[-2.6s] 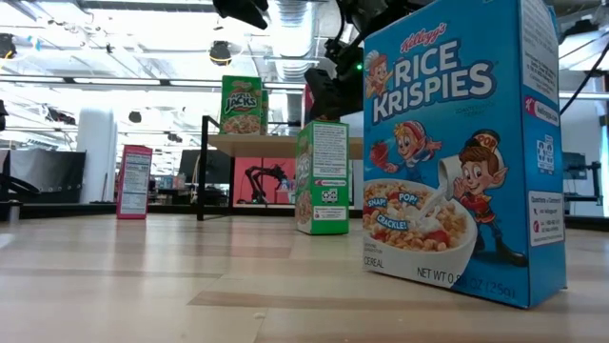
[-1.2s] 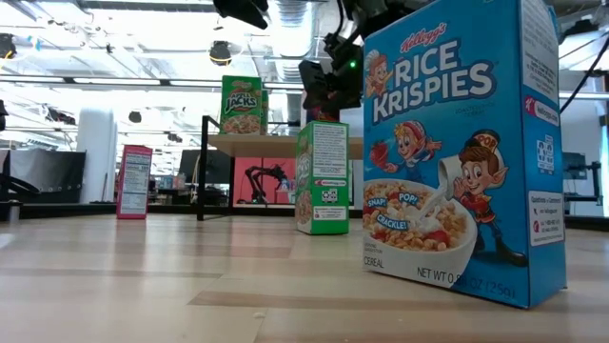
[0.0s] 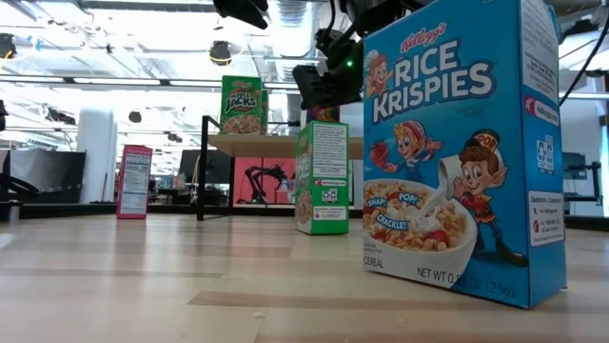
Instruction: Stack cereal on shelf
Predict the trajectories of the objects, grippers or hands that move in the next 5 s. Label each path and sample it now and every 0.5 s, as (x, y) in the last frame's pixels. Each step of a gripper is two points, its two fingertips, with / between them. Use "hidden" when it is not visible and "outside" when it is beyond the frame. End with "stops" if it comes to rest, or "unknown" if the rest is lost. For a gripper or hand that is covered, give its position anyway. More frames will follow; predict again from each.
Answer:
robot's left gripper: (267, 26)/(268, 10) (268, 26)/(267, 10) (268, 26)/(267, 10) (268, 26)/(267, 10) (268, 26)/(267, 10) (266, 27)/(267, 10) (258, 16)/outside (230, 4)/outside (220, 4)/outside stops
robot's right gripper: (300, 107)/(320, 107) (295, 111)/(315, 110) (292, 109)/(311, 111) (290, 108)/(309, 109) (289, 111)/(309, 111) (291, 82)/(310, 84) (315, 28)/(332, 36) outside outside outside outside

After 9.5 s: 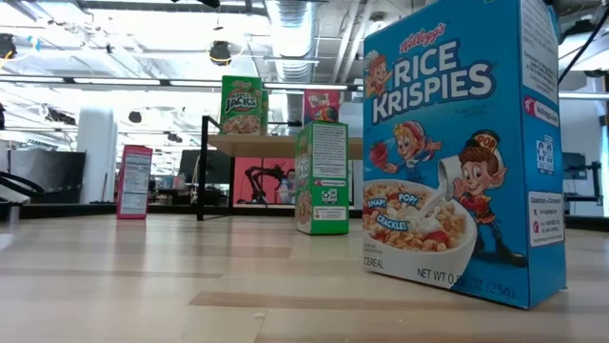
blue Rice Krispies box: (464, 151) (464, 151) (464, 151) (465, 151) (466, 152) (475, 154) (465, 118) (443, 95) (422, 97) (400, 99) (396, 100)
robot's right gripper: outside/(461, 26) outside/(472, 76) outside/(468, 78) outside/(479, 98) (451, 1)/(477, 91) (460, 22)/(479, 86) outside/(478, 59) outside/(423, 30) (389, 24)/(400, 48) (389, 60)/(402, 76) (384, 60)/(397, 76)

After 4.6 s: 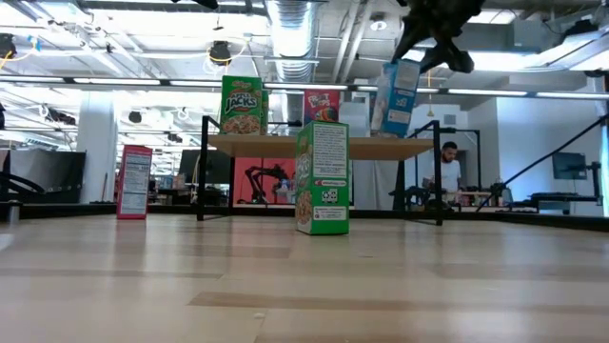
blue Rice Krispies box: (396, 99) (397, 100) (397, 101) (406, 122) (427, 174) (444, 216) (444, 216) (444, 216) (445, 216) (451, 216) (466, 216)
robot's right gripper: (389, 64)/(403, 79) (384, 60)/(397, 76) (383, 66)/(398, 83) (382, 65)/(399, 85) (380, 58)/(396, 80) (417, 45)/(433, 71) (437, 67)/(464, 88) (433, 140)/(470, 152) (409, 166)/(471, 185) (406, 182)/(472, 200) (426, 174)/(491, 185)

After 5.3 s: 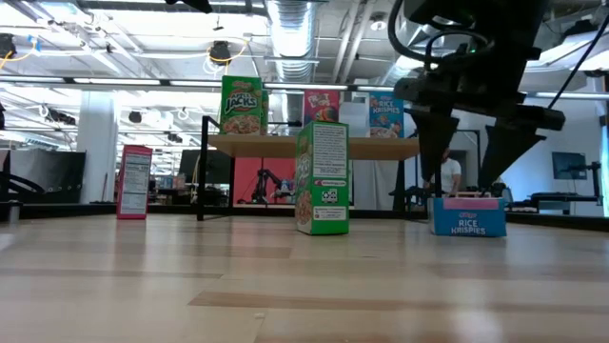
blue Rice Krispies box: (467, 216) (467, 216) (469, 217) (464, 185) (458, 153) (447, 116) (421, 110) (418, 122) (438, 149) (458, 176) (458, 176)
robot's right gripper: (428, 177)/(484, 184) (447, 186)/(469, 182) (476, 222)/(476, 201) (468, 209)/(468, 200) (471, 182)/(471, 181) (445, 85)/(445, 85) (411, 60)/(411, 60) (423, 75)/(424, 76) (432, 104)/(437, 109) (439, 110)/(462, 130) (443, 75)/(471, 105)

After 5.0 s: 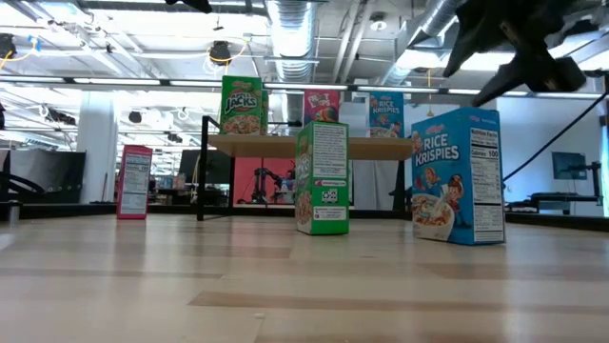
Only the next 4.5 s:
blue Rice Krispies box: (458, 176) (458, 176) (458, 176) (458, 176) (457, 170) (439, 138) (425, 121) (412, 114) (400, 107) (395, 106)
robot's right gripper: (443, 75)/(471, 105) (449, 89)/(480, 110) (435, 92)/(484, 119) (444, 125)/(493, 144) (456, 129)/(479, 139) (445, 111)/(455, 119) (416, 65)/(415, 72) (407, 77)/(404, 79) (407, 87)/(402, 91) (401, 90)/(397, 94)

